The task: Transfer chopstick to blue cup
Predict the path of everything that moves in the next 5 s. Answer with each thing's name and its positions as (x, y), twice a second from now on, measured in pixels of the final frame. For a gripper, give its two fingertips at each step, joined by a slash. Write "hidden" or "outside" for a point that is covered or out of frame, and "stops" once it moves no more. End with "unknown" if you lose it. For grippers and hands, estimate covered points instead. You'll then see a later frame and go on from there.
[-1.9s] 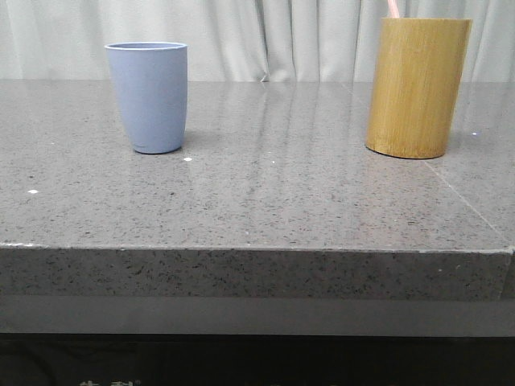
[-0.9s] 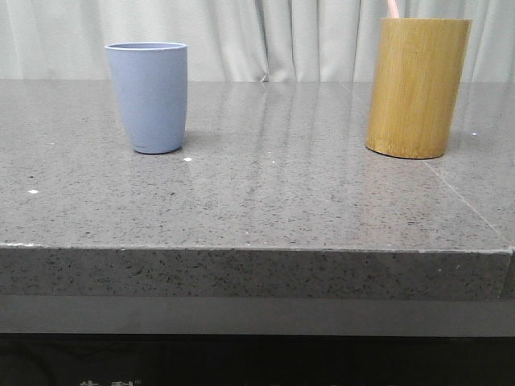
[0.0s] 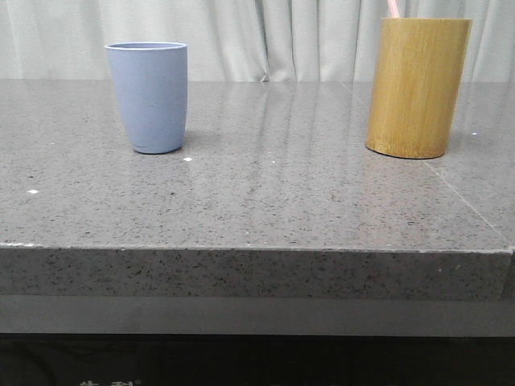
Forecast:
blue cup: (150, 96) (150, 96) (150, 96) (150, 96) (150, 96) (150, 96) (151, 95) (187, 67) (248, 56) (306, 84) (306, 95)
black gripper: outside outside outside outside outside (46, 23)/(128, 22) (93, 69)/(146, 67) (140, 41)/(169, 38) (210, 31)/(221, 27) (270, 61)/(282, 58) (267, 47)/(298, 43)

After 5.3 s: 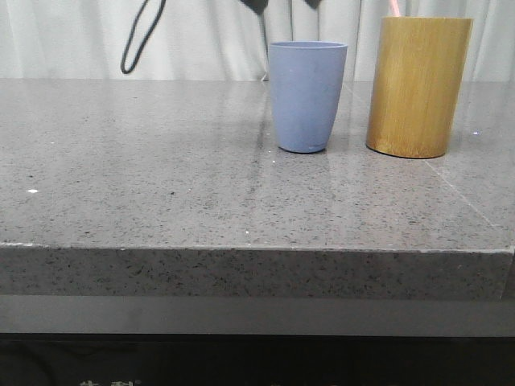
pink chopstick: (405, 53) (405, 53) (405, 53) (405, 53) (405, 53) (405, 53) (406, 40) (406, 24) (406, 9) (389, 5) (327, 20)

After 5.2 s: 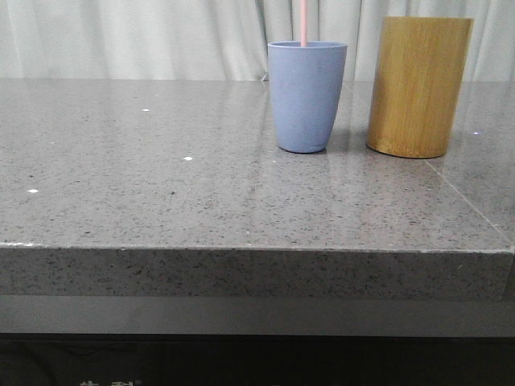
pink chopstick: (304, 26) (287, 45) (283, 48) stops

